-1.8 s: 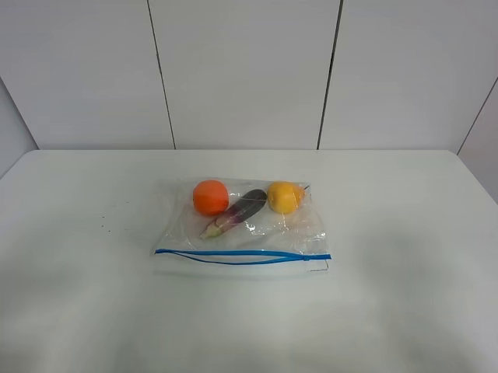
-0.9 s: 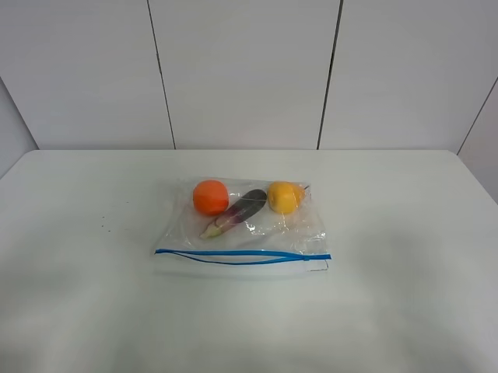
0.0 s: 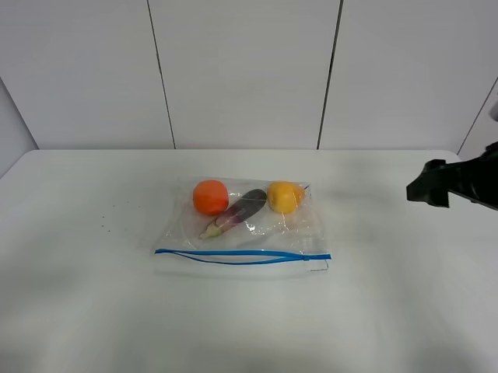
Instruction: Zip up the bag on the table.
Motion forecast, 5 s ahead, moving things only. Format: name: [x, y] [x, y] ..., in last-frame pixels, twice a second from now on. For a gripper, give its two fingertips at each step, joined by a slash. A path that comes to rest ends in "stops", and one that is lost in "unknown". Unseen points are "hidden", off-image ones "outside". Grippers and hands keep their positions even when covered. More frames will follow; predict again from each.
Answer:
right gripper: [407, 194]/[430, 203] [371, 192]/[390, 210] [345, 203]/[363, 222] [328, 221]/[347, 237] [310, 228]/[329, 246] [302, 228]/[321, 246] [296, 227]/[315, 246] [296, 227]/[314, 247] [296, 229]/[314, 248] [298, 232]/[313, 246] [302, 236]/[309, 244]

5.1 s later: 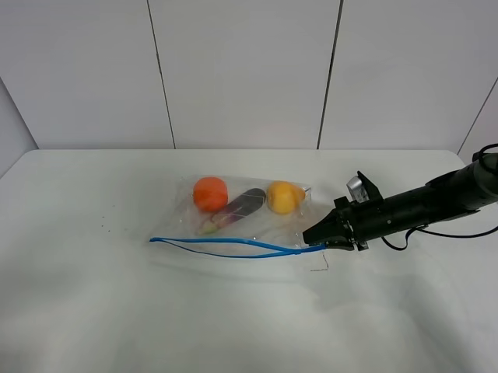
clear zip bag with blue zipper holding produce: [241, 217] [241, 217] [241, 217] [241, 217] [241, 217] [241, 217] [241, 215] [244, 208] [255, 201] stops
left gripper: outside outside outside outside outside outside outside outside outside [97, 125]/[134, 189] [220, 151]/[237, 223]
right gripper: [303, 237]/[308, 243] [304, 239]/[307, 243] [305, 239]/[307, 244] [305, 240]/[307, 244] [305, 240]/[307, 245] [305, 240]/[307, 245] [304, 237]/[307, 241] [307, 219]/[310, 224] [313, 200]/[316, 206] stops

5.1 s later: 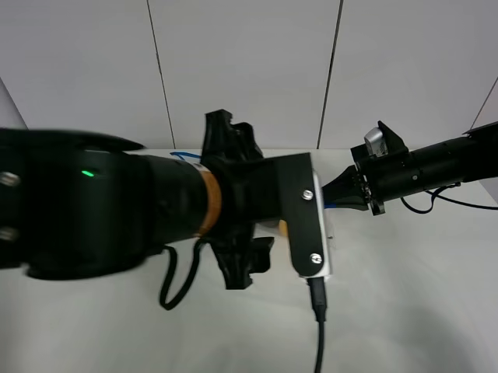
left gripper: [257, 159]/[268, 233] [312, 173]/[315, 237] [303, 178]/[304, 230] [301, 190]/[301, 222] [301, 201]/[301, 216] [302, 203]/[302, 213] [302, 205]/[302, 211] [277, 196]/[277, 201] [240, 182]/[240, 187] [204, 168]/[204, 173] [179, 161]/[179, 166]

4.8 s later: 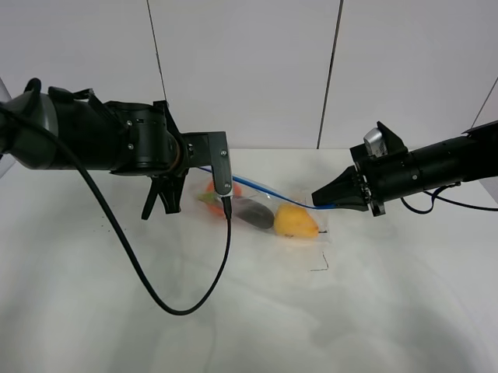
left gripper: [186, 162]/[186, 167] [172, 159]/[172, 164] [166, 160]/[166, 164] [161, 160]/[163, 166] [162, 155]/[168, 172] [161, 140]/[175, 172] [126, 123]/[142, 146] [57, 110]/[68, 144] outside outside outside

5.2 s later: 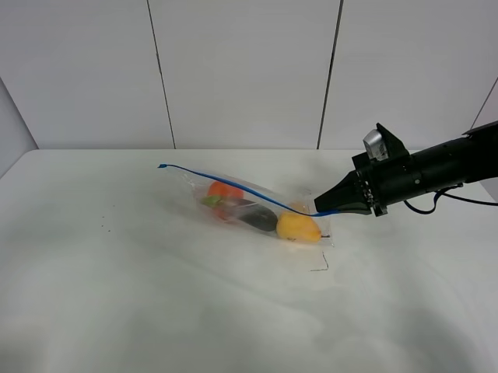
clear zip bag with blue zipper holding produce: [254, 207] [254, 207] [254, 207] [254, 207] [254, 207] [254, 207] [252, 209] [250, 213] [238, 263] stops
right gripper: [315, 204]/[317, 210] [315, 204]/[317, 210] [315, 204]/[317, 210] [315, 204]/[317, 210] [315, 204]/[317, 210] [315, 204]/[317, 210] [310, 199]/[324, 216] [310, 200]/[332, 222] [365, 210]/[411, 210] [425, 191]/[467, 189] [461, 221]/[496, 232]

